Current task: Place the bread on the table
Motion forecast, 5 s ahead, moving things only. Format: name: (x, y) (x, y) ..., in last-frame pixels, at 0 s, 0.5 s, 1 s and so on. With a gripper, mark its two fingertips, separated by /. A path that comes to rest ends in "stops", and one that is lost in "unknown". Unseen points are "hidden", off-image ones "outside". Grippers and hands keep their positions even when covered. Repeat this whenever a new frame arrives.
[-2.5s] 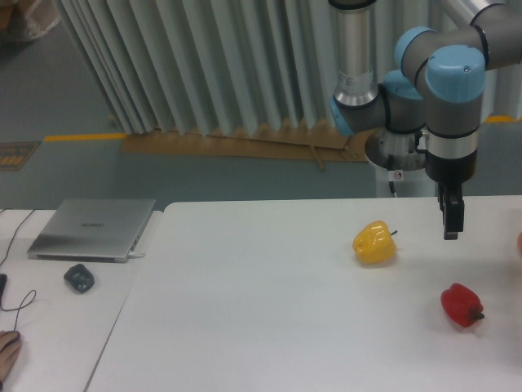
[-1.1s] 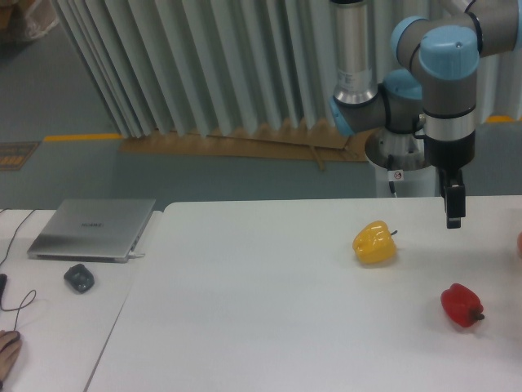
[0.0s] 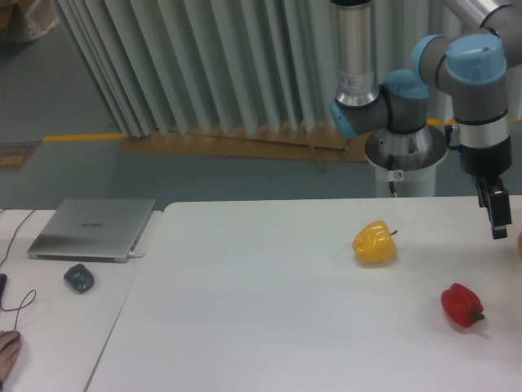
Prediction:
gripper: (499, 238)/(486, 208) (517, 242)/(498, 211) outside outside outside outside outside outside outside outside outside

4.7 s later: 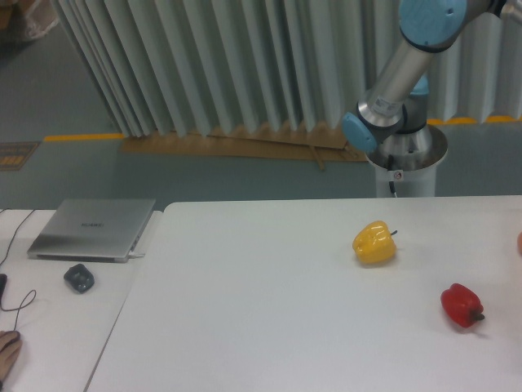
baguette bread: hidden hidden hidden hidden hidden hidden (516, 244) (473, 246) (422, 262) (390, 281) (374, 295)
gripper: outside outside outside outside outside outside outside (502, 249)/(495, 236) (444, 260)/(437, 247) (412, 281)/(406, 268) (391, 298)/(385, 285)

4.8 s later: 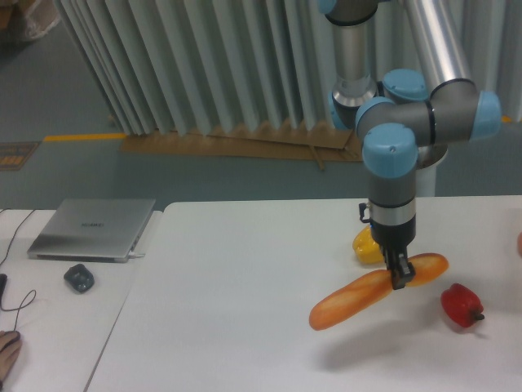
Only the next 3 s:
baguette bread: (376, 291) (371, 300) (371, 316) (373, 326) stops
red bell pepper: (462, 305) (462, 305) (478, 304) (492, 302) stops
gripper: (399, 288)/(393, 276) (391, 302)/(384, 285) (396, 306)/(382, 272) (401, 299)/(386, 266) (429, 282)/(412, 249) (495, 266)/(476, 233) outside

